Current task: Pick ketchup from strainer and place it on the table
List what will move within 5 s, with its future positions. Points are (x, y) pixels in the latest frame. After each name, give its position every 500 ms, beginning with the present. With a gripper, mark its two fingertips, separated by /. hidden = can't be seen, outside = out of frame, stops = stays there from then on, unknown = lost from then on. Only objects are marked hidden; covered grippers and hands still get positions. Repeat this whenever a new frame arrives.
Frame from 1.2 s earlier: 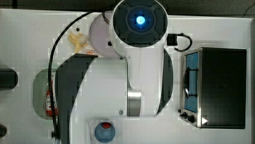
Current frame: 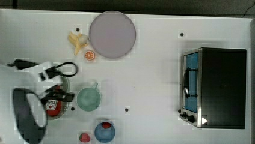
red ketchup bottle: (53, 95) (53, 95) (53, 95) (53, 95) (52, 94) (51, 94) (49, 93) (26, 91) (60, 60) hidden hidden
gripper: (69, 96)/(46, 90) (39, 101)/(15, 100) (52, 104)/(32, 104) (61, 104)/(43, 103) (62, 99)/(46, 97) (60, 99)/(48, 97) (54, 101)/(41, 99) (28, 100)/(13, 96) (52, 70)/(37, 63) (117, 52)/(103, 45) (151, 61)/(138, 54)

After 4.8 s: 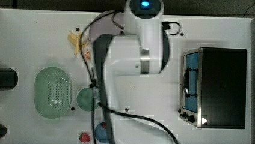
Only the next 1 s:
gripper: (143, 55)/(130, 48) (148, 64)/(136, 58) (139, 80)/(128, 75)

